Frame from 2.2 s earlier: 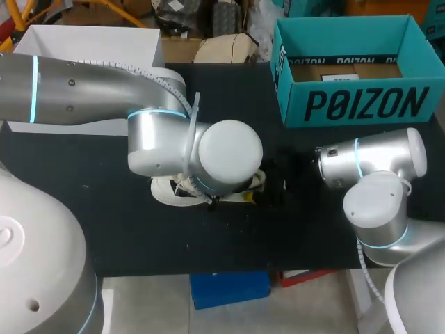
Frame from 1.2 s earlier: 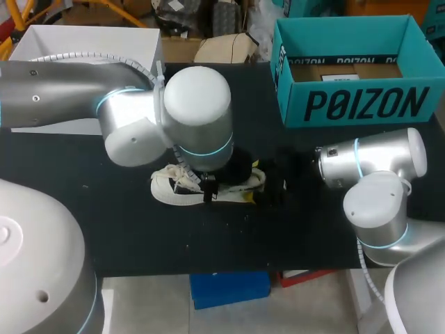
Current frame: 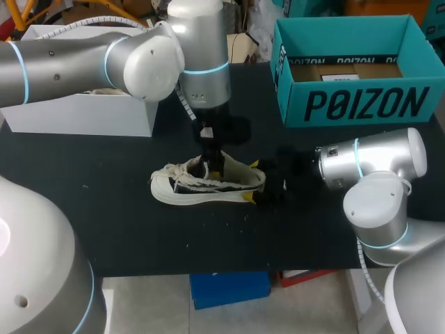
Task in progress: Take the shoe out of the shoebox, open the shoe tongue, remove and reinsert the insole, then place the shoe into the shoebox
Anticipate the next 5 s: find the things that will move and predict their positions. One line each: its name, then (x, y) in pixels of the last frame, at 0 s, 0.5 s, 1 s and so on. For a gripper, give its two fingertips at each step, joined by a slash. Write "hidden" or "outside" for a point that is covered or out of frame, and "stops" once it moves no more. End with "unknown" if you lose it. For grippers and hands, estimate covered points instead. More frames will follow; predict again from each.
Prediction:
robot's left gripper: (220, 180)/(220, 180) (221, 185)/(221, 185) (219, 191)/(219, 191) (220, 195)/(220, 195) (223, 191)/(222, 197) (222, 190)/(221, 198) (216, 188)/(216, 198) (214, 185)/(214, 194) (214, 182)/(214, 188) (216, 187)/(216, 190) (216, 188)/(216, 190)

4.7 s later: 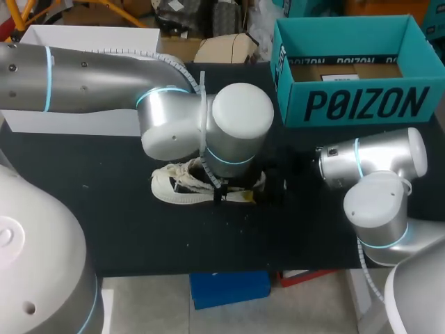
blue and white insole: hidden hidden (216, 182) (218, 182) (219, 182) (221, 182) (223, 182) (231, 178) (249, 166) (266, 154) (262, 146)
robot's left gripper: (216, 190)/(216, 192) (215, 187)/(215, 189) (214, 182)/(214, 184) (223, 179)/(222, 190) (228, 178)/(226, 189) (242, 177)/(240, 187) (252, 176)/(250, 182) (252, 179)/(252, 181) (277, 155)/(277, 158) (288, 140)/(287, 143) (277, 130)/(276, 133)

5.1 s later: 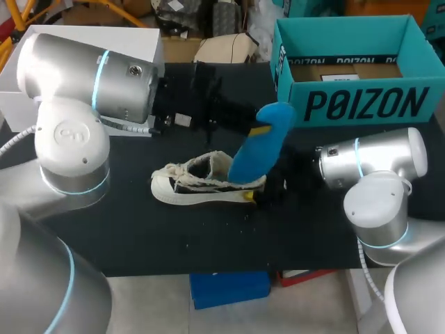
blue and white insole: (261, 145) (252, 131) (257, 109) (262, 84) (267, 70) (268, 70) stops
robot's left gripper: (273, 123)/(272, 126) (249, 101)/(249, 103) (251, 71)/(250, 73) (257, 33)/(256, 35) (266, 18)/(265, 20) stops
robot's right gripper: (242, 195)/(246, 173) (242, 195)/(246, 173) (242, 195)/(246, 173) (242, 195)/(246, 173) (242, 195)/(246, 173) (253, 190)/(253, 162) (258, 184)/(256, 156) (255, 189)/(253, 160) (250, 191)/(247, 162) (247, 193)/(244, 165) (243, 194)/(240, 166)

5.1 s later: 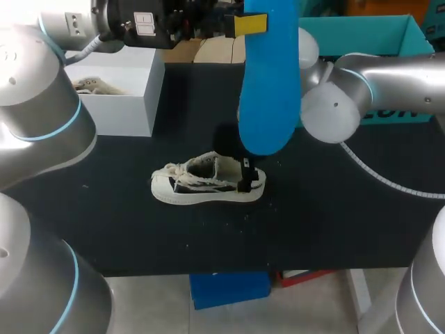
robot's right gripper: (238, 192)/(236, 163) (237, 192)/(236, 162) (240, 193)/(239, 165) (244, 199)/(245, 171) (251, 200)/(252, 172) (257, 182)/(254, 152) (239, 173)/(234, 145) (226, 173)/(222, 146) (216, 176)/(213, 156) (214, 168)/(214, 167) (213, 167)/(213, 166)

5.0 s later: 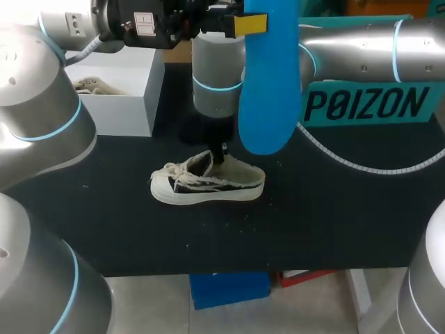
black and cream canvas shoe: (207, 180) (223, 129) (230, 122) (233, 128) (235, 135) (234, 146) (232, 156) (232, 163) stops
robot's right gripper: (213, 167)/(213, 166) (232, 112)/(232, 111) (242, 103)/(243, 102) (244, 113)/(246, 112) (241, 130)/(243, 129) (238, 145)/(239, 144) (239, 153)/(241, 153) (217, 128)/(245, 131) (219, 103)/(256, 110) (229, 96)/(261, 111) (233, 94)/(256, 117)

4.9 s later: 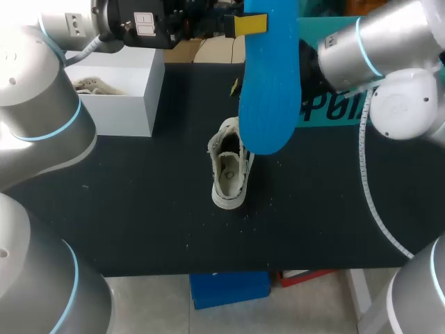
blue and white insole: (270, 70) (273, 70) (266, 106) (267, 120) (269, 133) (252, 161) (233, 175) (215, 181) (217, 176) (209, 170) (203, 164)
robot's left gripper: (266, 20)/(265, 21) (271, 36)/(271, 38) (257, 78)/(256, 81) (258, 80)/(257, 83) (263, 110)/(262, 113) (242, 165)/(241, 168) (225, 191)/(224, 193) (206, 201)/(205, 203) (213, 206)/(212, 208) (198, 217)/(198, 218) (196, 191)/(196, 192)
robot's right gripper: (233, 93)/(258, 115) (239, 93)/(256, 119) stops

